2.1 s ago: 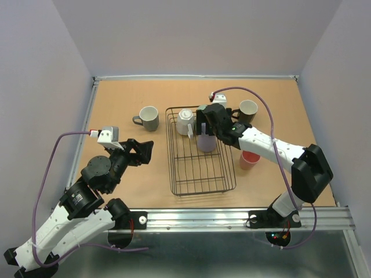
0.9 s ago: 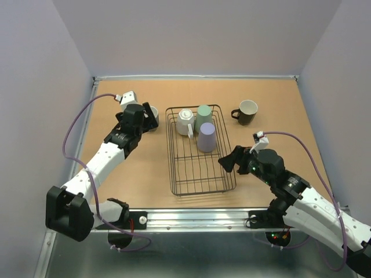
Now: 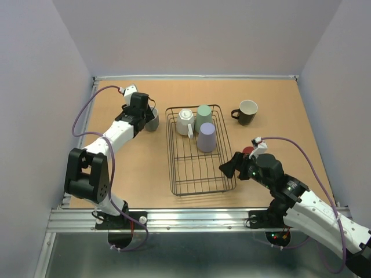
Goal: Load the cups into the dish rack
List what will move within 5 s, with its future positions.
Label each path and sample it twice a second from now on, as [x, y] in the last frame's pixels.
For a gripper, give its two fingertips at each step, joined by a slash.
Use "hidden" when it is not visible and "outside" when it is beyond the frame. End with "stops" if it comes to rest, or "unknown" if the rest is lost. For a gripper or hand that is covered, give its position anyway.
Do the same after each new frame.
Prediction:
grey-blue mug: [148, 119] [151, 119] [152, 119] [150, 120] [151, 119] [155, 126] [154, 126] [154, 127] [152, 124] [162, 122] [172, 129]
robot's left gripper: [138, 119]/[148, 114] [141, 120]/[146, 118] [143, 118]/[144, 118] [139, 118]/[141, 117] [138, 120]/[140, 119] [139, 123]/[141, 123] [140, 123]/[142, 123] [139, 122]/[141, 123] [137, 120]/[139, 121] [128, 120]/[147, 119] [115, 132]/[135, 128]
robot's right gripper: [220, 166]/[234, 166] [220, 166]/[234, 166] [219, 167]/[234, 167] [219, 166]/[233, 165] [202, 145]/[200, 150] [172, 120]/[169, 131] [166, 115]/[162, 127] [155, 112]/[151, 125] [151, 113]/[147, 124] [160, 112]/[162, 120] [181, 116]/[194, 119]

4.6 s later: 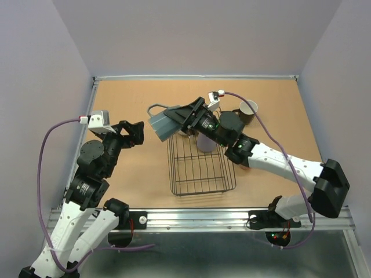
grey-blue mug: [166, 123] [173, 131] [180, 138] [184, 143] [183, 141] [182, 141] [182, 144] stops
robot's left gripper: [123, 124]/[143, 122] [116, 133]/[136, 129] [118, 133]/[138, 130] [119, 134]/[139, 131] [120, 134]/[140, 131] stops
robot's right gripper: [164, 112]/[169, 119] [181, 122]/[196, 124] [181, 131]/[197, 129] [175, 136]/[192, 132] [176, 130]/[193, 127] [175, 132]/[192, 129] [174, 137]/[191, 134] [172, 138]/[189, 135] [170, 139]/[189, 135] [173, 124]/[195, 120] [240, 87]/[259, 92]

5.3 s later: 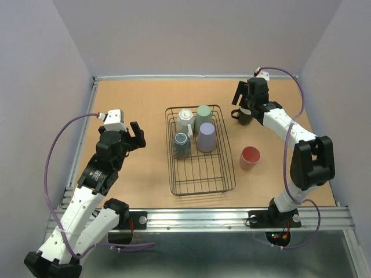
black mug: [246, 112] [246, 112] [246, 112] [244, 114] [234, 119] [221, 127] [206, 134] [202, 134] stops
robot's left gripper: [122, 133]/[142, 131] [123, 134]/[142, 132] [123, 134]/[143, 132] [123, 134]/[143, 132] [138, 130]/[156, 131] [182, 147]/[187, 149] [205, 149]/[206, 151] [210, 144]/[209, 145] [213, 149]/[211, 149] [208, 151]/[206, 150] [207, 150]/[206, 150]
robot's right gripper: [236, 98]/[252, 102] [234, 104]/[247, 107] [240, 107]/[241, 107] [245, 105]/[246, 105] [242, 102]/[243, 102] [228, 126]/[228, 125] [210, 141]/[210, 140] [208, 139]/[208, 138] [205, 141]/[205, 140] stops

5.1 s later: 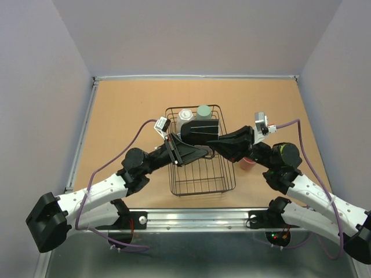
black mug: [199, 133] [194, 134] [188, 135] [181, 142] [179, 153] [182, 160] [184, 166] [183, 170] [185, 172] stops
robot's left gripper: [207, 150]/[206, 150] [208, 151]/[208, 151] [198, 147]/[199, 147] [179, 157]/[182, 158] [172, 167]/[175, 167] [177, 172]/[180, 173] [177, 180]/[181, 181] [179, 183]/[190, 184] [182, 185]/[195, 187] [173, 186]/[187, 187] [162, 173]/[177, 174]
robot's right gripper: [206, 143]/[206, 142] [208, 145]/[208, 144] [206, 153]/[209, 138] [224, 152]/[230, 139] [223, 155]/[230, 144] [225, 155]/[233, 145] [227, 156]/[235, 145] [228, 156]/[236, 146] [228, 157]/[236, 147] [223, 155]/[233, 147] [232, 144]/[245, 143]

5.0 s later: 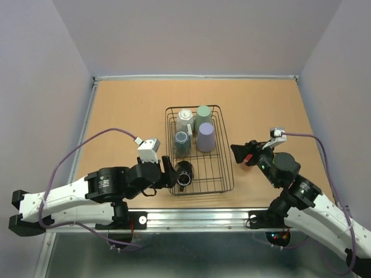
pink cup: [249, 158] [249, 158] [249, 158] hidden hidden [245, 129] [235, 129] [226, 145] [228, 148] [226, 149] [227, 151]
robot's left gripper: [163, 174]/[178, 175] [154, 162]/[170, 166] [156, 162]/[172, 166] [157, 162]/[173, 166] [158, 163]/[174, 167] [162, 146]/[178, 150] [180, 132]/[195, 141] [195, 136]/[205, 148] [208, 138]/[215, 152] [217, 144]/[220, 159] [221, 146]/[224, 163]
robot's right gripper: [231, 144]/[244, 143] [236, 149]/[247, 150] [237, 154]/[247, 155] [242, 157]/[245, 157] [244, 153]/[245, 153] [242, 125]/[243, 125] [233, 130]/[233, 129] [229, 145]/[229, 144] [232, 149]/[232, 148] [231, 150]/[231, 149] [232, 153]/[232, 152]

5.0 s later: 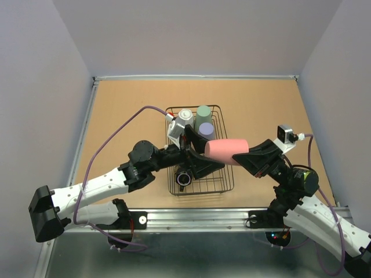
pink cup: [227, 151] [226, 153] [225, 153] [217, 146] [215, 149] [210, 167] [209, 166] [212, 170] hidden [212, 177] [212, 177]
robot's left gripper: [221, 146]/[224, 163] [220, 147]/[224, 164] [220, 146]/[224, 160] [206, 137]/[215, 150] [204, 150]/[217, 160] [202, 162]/[214, 172] [200, 164]/[212, 174] [201, 167]/[214, 178] [203, 171]/[219, 185] [208, 160]/[226, 173] [175, 142]/[196, 152]
robot's right gripper: [232, 153]/[232, 152] [232, 155]/[231, 154] [230, 156]/[230, 155] [237, 154]/[236, 144] [255, 141]/[262, 141] [253, 143]/[262, 144] [253, 143]/[262, 145] [252, 144]/[262, 145] [252, 144]/[262, 145] [252, 144]/[262, 146] [249, 145]/[259, 146]

